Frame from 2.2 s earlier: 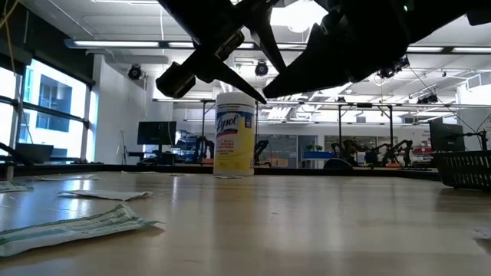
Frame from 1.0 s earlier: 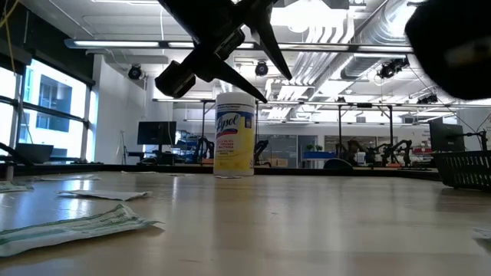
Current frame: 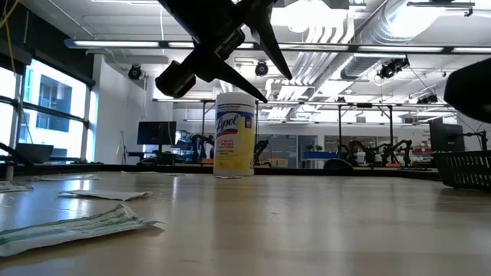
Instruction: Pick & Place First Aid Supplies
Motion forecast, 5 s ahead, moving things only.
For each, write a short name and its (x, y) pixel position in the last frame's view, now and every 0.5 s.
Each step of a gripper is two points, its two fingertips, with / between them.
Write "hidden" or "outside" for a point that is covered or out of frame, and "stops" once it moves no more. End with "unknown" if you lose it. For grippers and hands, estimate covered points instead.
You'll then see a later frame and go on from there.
long white bandage packet: hidden hidden hidden (458, 186) (463, 194) (468, 202) (473, 210) hidden hidden hidden hidden
robot's right gripper: outside outside outside outside outside outside outside outside outside outside (487, 99)/(487, 99)

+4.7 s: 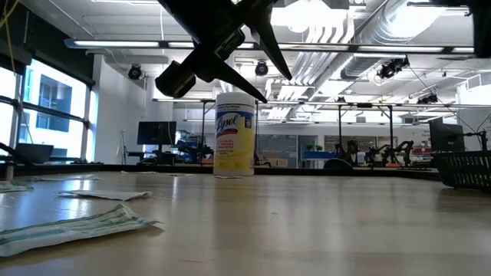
robot's left gripper: (268, 103)/(290, 82) (268, 103)/(290, 82) (268, 103)/(290, 82) (277, 95)/(298, 73) (292, 79)/(313, 53) (294, 77)/(314, 51) (283, 97)/(297, 89) (235, 138)/(247, 137) (216, 165)/(227, 169) (207, 177)/(217, 182) (216, 167)/(227, 173)
robot's right gripper: (480, 57)/(480, 57) outside outside outside (357, 58)/(357, 61) (329, 58)/(328, 59) (342, 40)/(342, 40) (341, 40)/(341, 40) (317, 51)/(317, 51) (311, 48)/(311, 48) (312, 47)/(311, 47)

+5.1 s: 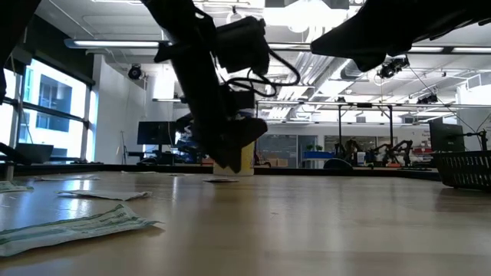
robot's left gripper: (223, 166)/(235, 171) (231, 171)/(243, 175) (230, 179)/(244, 183) (232, 192)/(235, 192) (232, 161)/(232, 161) (75, 98)/(75, 98) outside outside outside outside outside

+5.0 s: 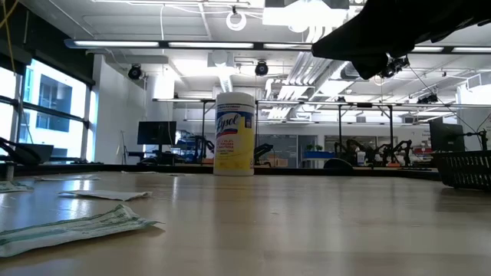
robot's left gripper: outside (116, 86)/(121, 88) (163, 119)/(168, 122) (190, 142)/(195, 143) (182, 170)/(187, 171) (180, 171)/(184, 173) (184, 174)/(189, 175) (183, 173)/(188, 174) (182, 167)/(185, 168) (175, 168)/(176, 168) (174, 176)/(175, 177)
robot's right gripper: (312, 49)/(312, 49) (312, 50)/(312, 50) (314, 64)/(314, 64) stops

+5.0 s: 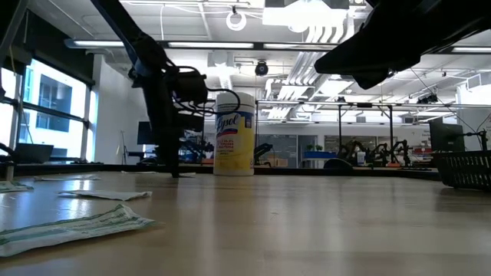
small white wipe packet: (183, 175) (181, 175) (178, 162) (121, 120) hidden hidden hidden hidden hidden hidden hidden
robot's left gripper: (174, 176)/(175, 177) (172, 180)/(172, 180) (177, 160)/(177, 160) (130, 109)/(130, 109) outside outside outside outside outside (102, 102)/(101, 98) (178, 148)/(186, 146)

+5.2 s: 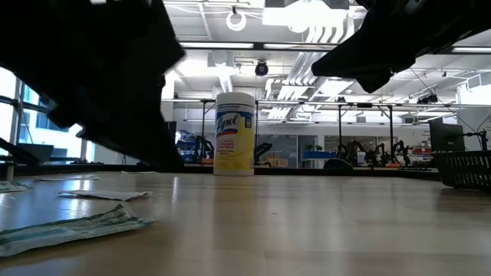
wide wrapped adhesive bandage: (105, 195) (93, 194) (81, 194) (68, 195) (74, 195) (98, 173) (116, 134) (137, 81) (153, 54) (212, 63) (306, 81)
robot's left gripper: (170, 164)/(182, 166) (162, 192)/(174, 198) (139, 187)/(151, 193) (120, 166)/(133, 171) (110, 201)/(123, 205) (121, 196)/(122, 196) (138, 104)/(138, 104) (150, 38)/(150, 38) (160, 9)/(160, 9) (164, 14)/(163, 11) (158, 26)/(155, 16)
robot's right gripper: (313, 69)/(313, 69) (312, 67)/(312, 68) (312, 67)/(312, 67) (311, 63)/(311, 64) (310, 62)/(310, 62) (310, 62)/(310, 63) (290, 74)/(290, 75) (178, 56)/(182, 63) (155, 65)/(160, 67) (161, 75)/(161, 75) (228, 95)/(228, 95)

